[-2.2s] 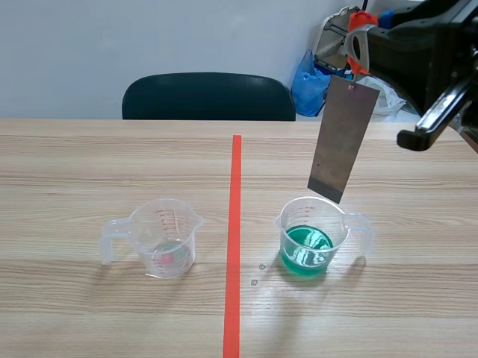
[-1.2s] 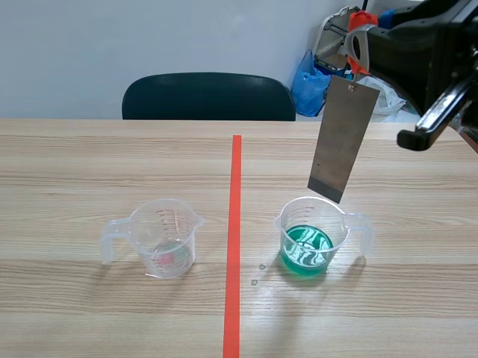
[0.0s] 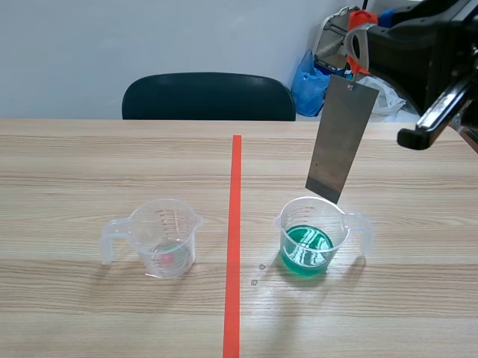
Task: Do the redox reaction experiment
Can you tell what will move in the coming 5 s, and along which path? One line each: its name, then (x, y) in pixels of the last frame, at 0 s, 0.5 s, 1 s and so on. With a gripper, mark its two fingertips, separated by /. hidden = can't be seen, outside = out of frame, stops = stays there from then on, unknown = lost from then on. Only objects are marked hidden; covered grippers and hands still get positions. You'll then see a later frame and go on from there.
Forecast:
robot's left gripper: outside outside outside outside (153, 181)/(153, 181) (269, 164)/(269, 164) (295, 166)/(295, 166) (295, 164)/(295, 164) (259, 159)/(259, 159) (44, 187)/(44, 187) outside

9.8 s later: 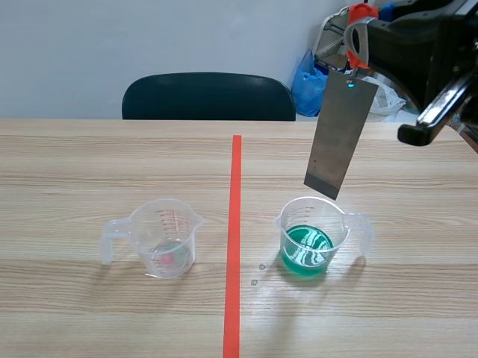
metal plate with red clip: (341, 117) (341, 117) (308, 116) (251, 111) (186, 116) (154, 130) (139, 136) (132, 143) stops
robot's right gripper: (359, 27)/(360, 27) (359, 27)/(360, 27) (322, 28)/(323, 27) (247, 13)/(248, 12) (166, 12)/(168, 11) (136, 47)/(137, 46) (111, 53)/(113, 52) (109, 61)/(110, 61) stops

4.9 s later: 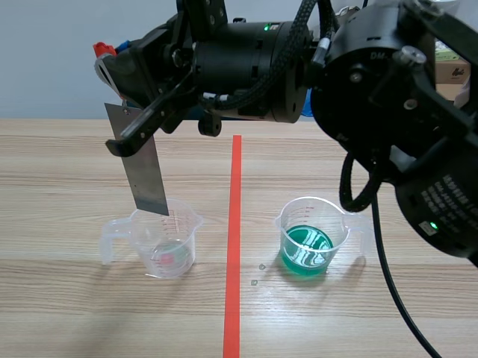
metal plate with red clip: (135, 143) (135, 144) (134, 144) (134, 144) (134, 144) (134, 144) (146, 154) (155, 187) (160, 195) (165, 202) (166, 204)
robot's right gripper: (110, 61)/(111, 61) (110, 61)/(111, 61) (110, 61)/(111, 61) (110, 61)/(111, 61) (110, 61)/(111, 61) (110, 61)/(111, 61) (124, 83)/(125, 82) (132, 132)/(133, 132) (143, 149)/(143, 148) (148, 156)/(149, 155) (149, 156)/(149, 155)

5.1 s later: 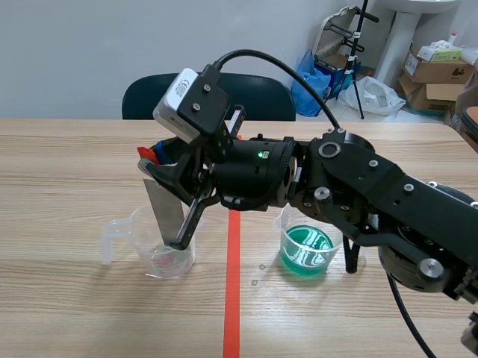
metal plate with red clip: (166, 204) (154, 236) (154, 237) (154, 237) (154, 237) (154, 237) (154, 237) (154, 237) (154, 237) (154, 241) (154, 247)
robot's right gripper: (146, 159)/(151, 152) (121, 211)/(158, 141) (124, 213)/(160, 144) (124, 213)/(160, 144) (124, 213)/(160, 144) (124, 213)/(160, 144) (124, 213)/(160, 144) (125, 214)/(161, 144) (127, 215)/(162, 146) (127, 221)/(162, 152) (122, 249)/(161, 170)

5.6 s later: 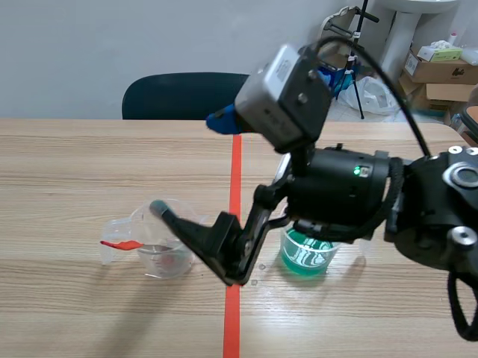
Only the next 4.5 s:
robot's right gripper: (165, 197)/(216, 121) (281, 146)/(339, 92) (318, 152)/(387, 99) (323, 171)/(400, 113) (323, 171)/(400, 113) (325, 184)/(399, 125) (325, 184)/(399, 125) (325, 184)/(399, 125) (325, 184)/(399, 125) (322, 188)/(394, 128)

